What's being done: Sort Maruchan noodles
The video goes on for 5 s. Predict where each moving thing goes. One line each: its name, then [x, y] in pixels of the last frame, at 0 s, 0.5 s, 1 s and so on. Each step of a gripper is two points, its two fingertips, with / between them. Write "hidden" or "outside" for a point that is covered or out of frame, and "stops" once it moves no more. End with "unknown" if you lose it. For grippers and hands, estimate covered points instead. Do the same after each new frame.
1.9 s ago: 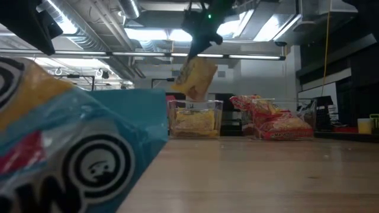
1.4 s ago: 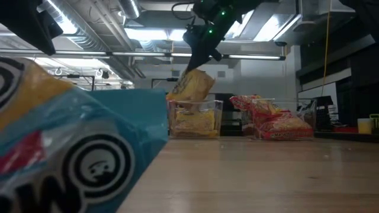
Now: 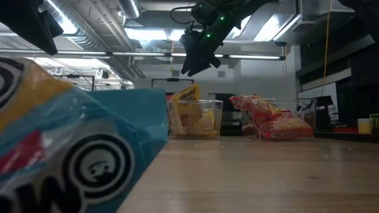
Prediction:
yellow Maruchan noodle packet: [186, 108] [186, 108] [186, 108] [186, 108] [186, 110] [185, 111] [186, 105] [188, 105] [189, 109] [190, 113] [190, 116]
robot's right gripper: [182, 73]/[188, 75] [186, 75]/[188, 75] [189, 79]/[190, 79] [195, 84]/[197, 84] [194, 97]/[194, 97] [194, 95]/[194, 95] [195, 87]/[195, 87] [199, 86]/[199, 86] [197, 86]/[199, 86] [196, 85]/[201, 87] [204, 58]/[208, 66]

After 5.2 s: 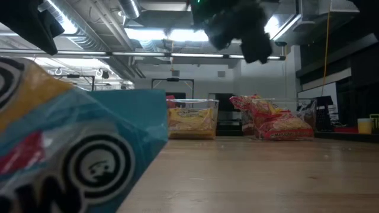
yellow Maruchan noodle packet: hidden hidden hidden hidden hidden hidden [338, 107] [300, 93] [237, 69] [187, 51] [183, 76]
robot's right gripper: [260, 54]/[262, 61] outside outside outside outside outside [369, 135]/[369, 135] [237, 51]/[237, 51] [185, 28]/[185, 28] [184, 38]/[184, 38] [180, 62]/[180, 62]

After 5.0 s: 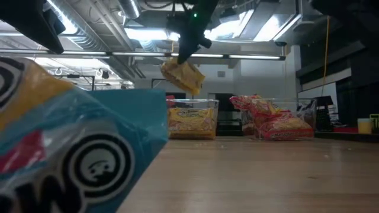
yellow Maruchan noodle packet: [183, 76] [191, 96] [190, 102] [190, 108] [189, 110] stops
robot's left gripper: [61, 52]/[59, 50] [61, 52]/[59, 50] [61, 52]/[59, 50] [61, 52]/[59, 50] [61, 51]/[59, 50] [62, 52]/[60, 50] [63, 52]/[61, 50] [64, 54]/[62, 52] [63, 55]/[61, 54] [64, 55]/[62, 54] [71, 53]/[70, 52]
robot's right gripper: [180, 62]/[180, 62] [187, 82]/[187, 82] [185, 83]/[187, 83] [183, 83]/[187, 83] [185, 98]/[186, 98] [189, 104]/[190, 104] [187, 95]/[188, 96] [216, 90]/[217, 89] [240, 79]/[240, 79] [273, 92]/[273, 92] [266, 82]/[267, 82]

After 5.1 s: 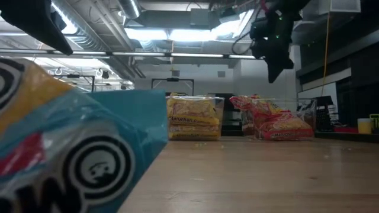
red Maruchan noodle packet: [255, 108] [255, 108] [255, 108] [256, 108] [257, 108] [257, 108] [257, 108] [257, 108] [260, 108] [264, 108] [288, 98]
robot's right gripper: [269, 82]/[269, 82] [274, 100]/[274, 101] [262, 96]/[263, 96] [261, 96]/[266, 99] [261, 102]/[264, 104] [264, 93]/[264, 93] [262, 94]/[266, 97] [262, 96]/[267, 100] [263, 105]/[267, 107] [269, 102]/[269, 102] [287, 87]/[287, 87]

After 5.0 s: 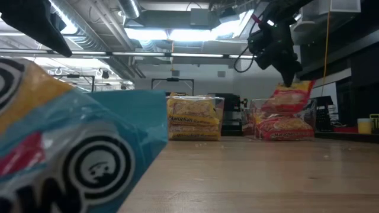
red Maruchan noodle packet: [288, 98] [285, 98] [292, 102] [289, 104] [286, 106] [284, 108] [285, 109] [285, 109] [285, 109] [285, 109] [288, 110]
robot's right gripper: [287, 87]/[287, 87] [282, 84]/[282, 84] [302, 89]/[302, 89] [283, 93]/[283, 93] [283, 95]/[282, 96] [290, 96]/[286, 97] [293, 94]/[288, 92] [304, 88]/[298, 86] [273, 103]/[270, 101] [275, 115]/[274, 117] [279, 121]/[279, 122]

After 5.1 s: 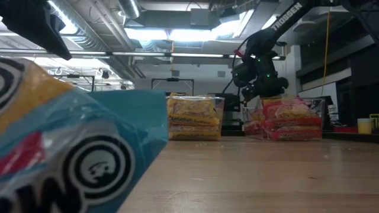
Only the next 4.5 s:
red Maruchan noodle packet: [288, 111] [294, 110] [296, 112] [298, 118] stops
robot's left gripper: [70, 58]/[69, 58] [70, 58]/[69, 58] [70, 58]/[69, 58] [70, 58]/[69, 58] [70, 58]/[69, 58] [70, 58]/[69, 58] [74, 56]/[73, 56] [78, 54]/[77, 53] [108, 43]/[105, 35] [27, 49]/[21, 7]
robot's right gripper: [279, 122]/[279, 122] [284, 110]/[284, 110] [281, 103]/[281, 103] [277, 104]/[277, 105] [285, 101]/[285, 103] [289, 100]/[290, 100] [281, 66]/[286, 71] [276, 56]/[278, 61] [277, 64]/[276, 73] [297, 80]/[295, 89]

